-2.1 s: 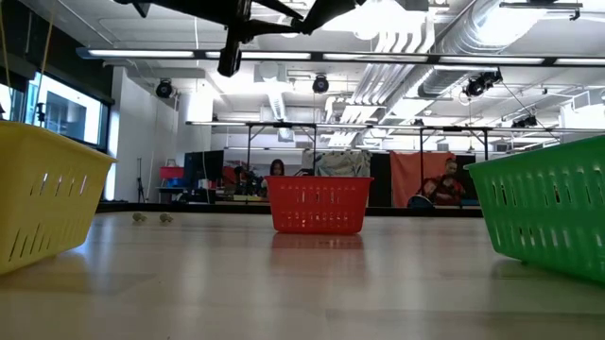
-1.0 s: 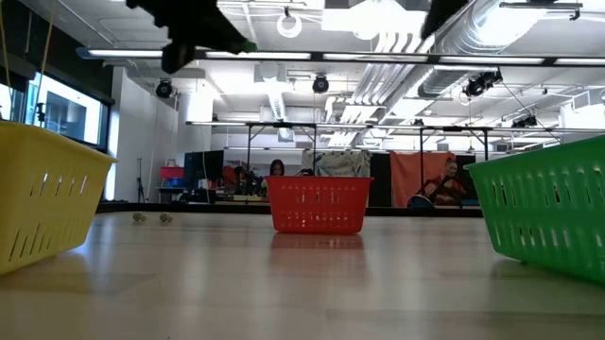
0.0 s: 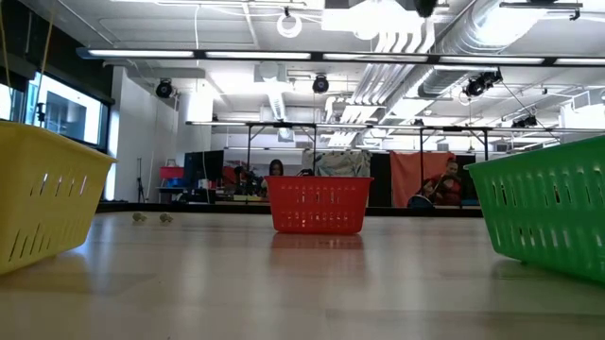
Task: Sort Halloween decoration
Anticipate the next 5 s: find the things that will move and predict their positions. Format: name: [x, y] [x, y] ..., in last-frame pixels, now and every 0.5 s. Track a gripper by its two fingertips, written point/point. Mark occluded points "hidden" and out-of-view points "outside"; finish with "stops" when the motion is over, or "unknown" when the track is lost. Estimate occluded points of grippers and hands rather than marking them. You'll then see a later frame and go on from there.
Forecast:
robot's left gripper: outside outside outside outside outside [170, 11]/outside outside outside outside [97, 88]/[60, 66] [8, 195]/outside
robot's right gripper: outside outside outside outside/[351, 8] outside/[354, 16] outside/[353, 14] outside outside outside outside outside/[348, 1]

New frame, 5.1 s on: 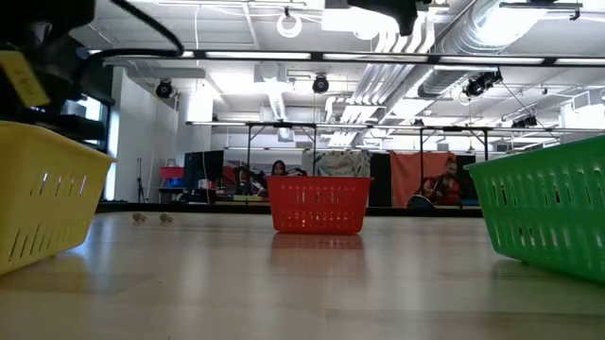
robot's left gripper: [2, 206]/outside [29, 215]/outside [12, 236]/outside outside [40, 168]/[40, 168] outside outside outside outside outside outside
robot's right gripper: outside/[348, 1] outside/[348, 2] outside/[349, 4] outside/[350, 10] outside/[351, 12] stops

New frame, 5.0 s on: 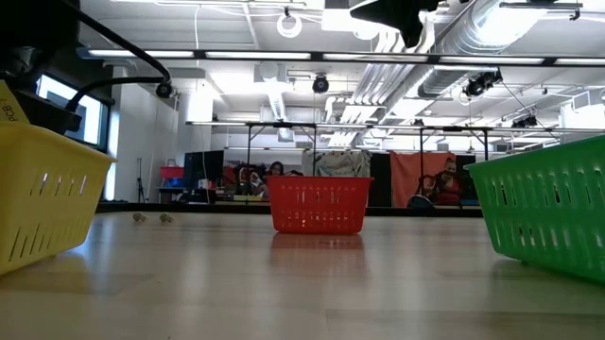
robot's left gripper: outside [134, 131]/[133, 130] outside outside outside outside outside outside [43, 132]/outside [252, 6]/outside outside
robot's right gripper: outside/[352, 16] outside/[352, 17] outside/[348, 1] outside outside outside/[351, 14] outside/[352, 18] [354, 1]/[353, 22] [354, 3]/[354, 23] outside/[348, 2] outside

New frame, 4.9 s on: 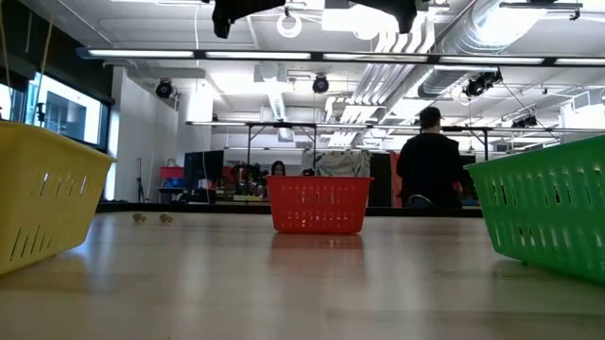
robot's right gripper: outside outside/[353, 21] [516, 139]/[534, 149] [601, 210]/outside [603, 238]/outside [595, 245]/outside outside outside [587, 228]/[597, 229] [446, 90]/[450, 96] outside

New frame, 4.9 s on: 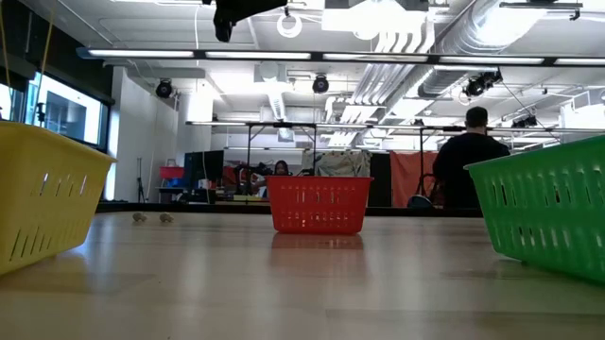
robot's left gripper: outside outside outside [287, 10]/outside [287, 10]/outside [287, 10]/outside [287, 10]/outside [287, 11]/outside [199, 122]/[207, 119] [169, 188]/[169, 188] [164, 211]/[164, 211]
robot's right gripper: outside outside outside outside outside outside outside/[455, 15] outside outside/[376, 2] outside/[377, 7] outside/[377, 9]

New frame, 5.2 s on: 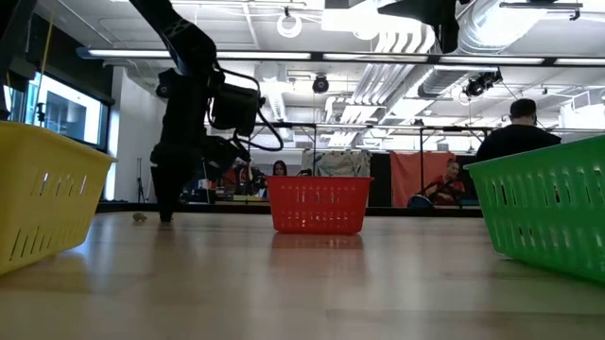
small beige skull decoration: [166, 218] [166, 218] [166, 218] [200, 170] hidden hidden hidden hidden hidden hidden hidden
robot's left gripper: [166, 221]/[166, 222] [166, 223]/[166, 225] [167, 223]/[167, 223] [192, 185]/[192, 185] [268, 38]/[268, 36] outside outside outside [596, 27]/[599, 24] outside [546, 74]/[572, 37]
robot's right gripper: outside/[378, 11] outside/[378, 13] outside/[379, 14] outside/[379, 18] [373, 1]/[378, 25] outside/[374, 21] outside/[377, 13] outside outside/[409, 4] outside/[410, 9] outside/[411, 10]

